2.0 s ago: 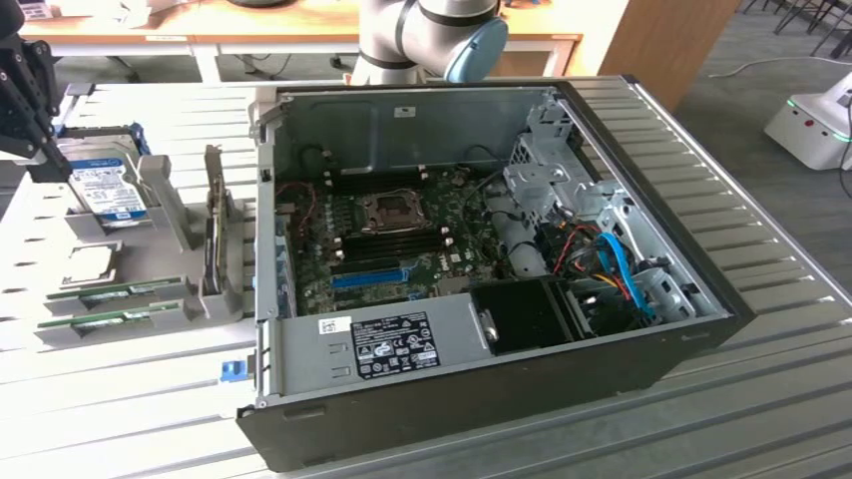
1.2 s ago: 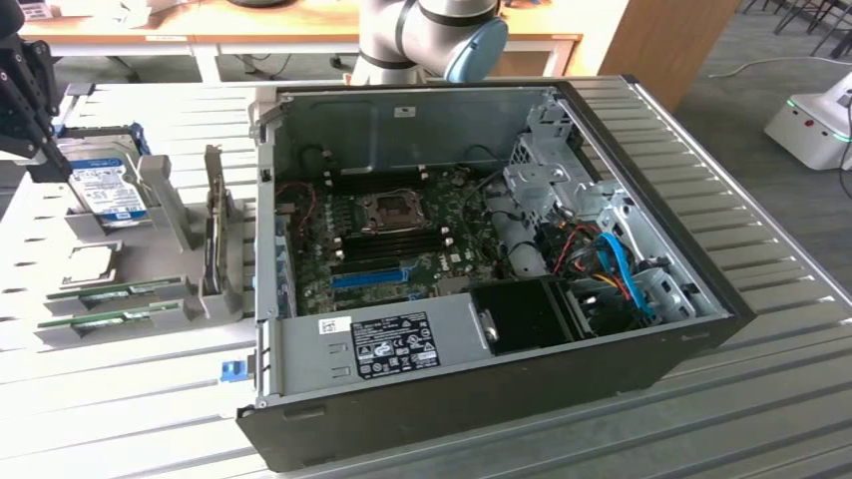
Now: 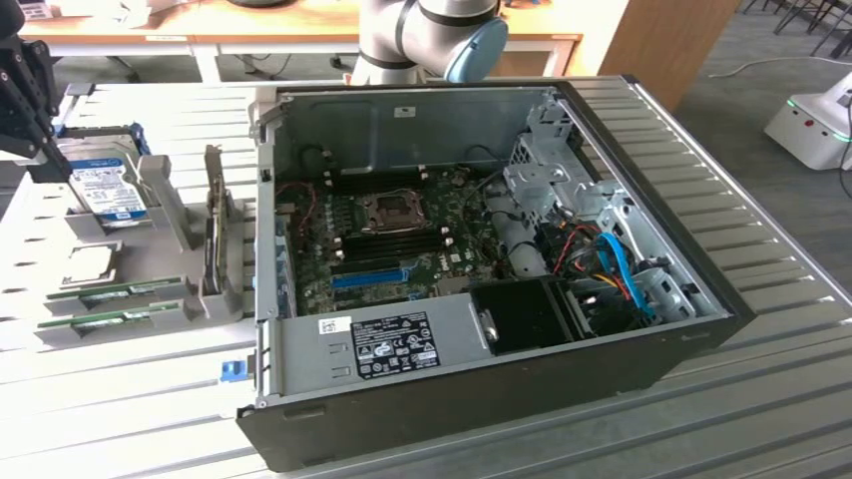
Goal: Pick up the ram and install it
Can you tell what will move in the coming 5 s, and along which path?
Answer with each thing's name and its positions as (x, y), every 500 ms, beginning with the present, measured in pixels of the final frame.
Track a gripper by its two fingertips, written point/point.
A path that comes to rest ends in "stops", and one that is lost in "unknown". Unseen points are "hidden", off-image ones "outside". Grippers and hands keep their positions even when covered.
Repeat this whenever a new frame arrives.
black robot gripper: (51, 181)/(57, 137) (51, 181)/(57, 137) (51, 181)/(57, 137) (50, 183)/(58, 144) (48, 188)/(60, 161) (51, 193)/(64, 169) (55, 198)/(69, 178) (60, 205)/(74, 185) (65, 213)/(79, 193) (70, 220)/(84, 200) (75, 226)/(89, 206)

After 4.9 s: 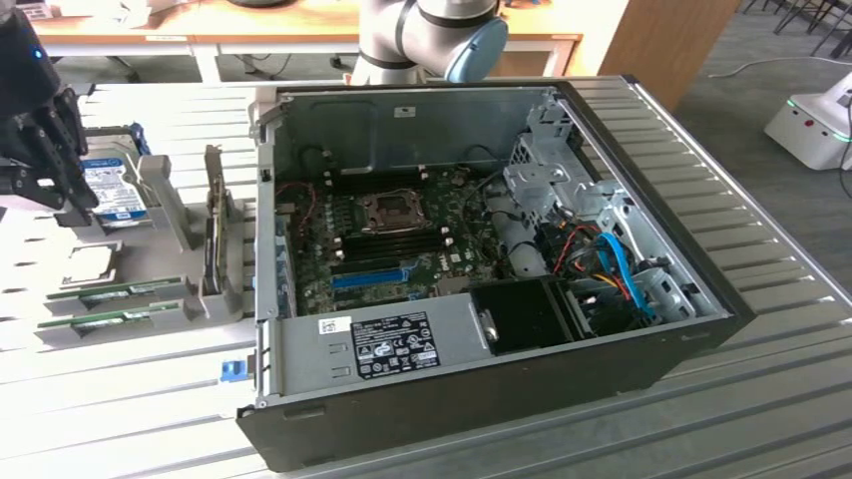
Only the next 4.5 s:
black robot gripper: (75, 225)/(88, 205) (79, 231)/(92, 212) (84, 237)/(96, 218) (88, 244)/(100, 225) (92, 249)/(104, 231) (95, 255)/(107, 236) (99, 261)/(111, 242) (102, 266)/(114, 248) (105, 271)/(117, 252) (108, 274)/(120, 255)

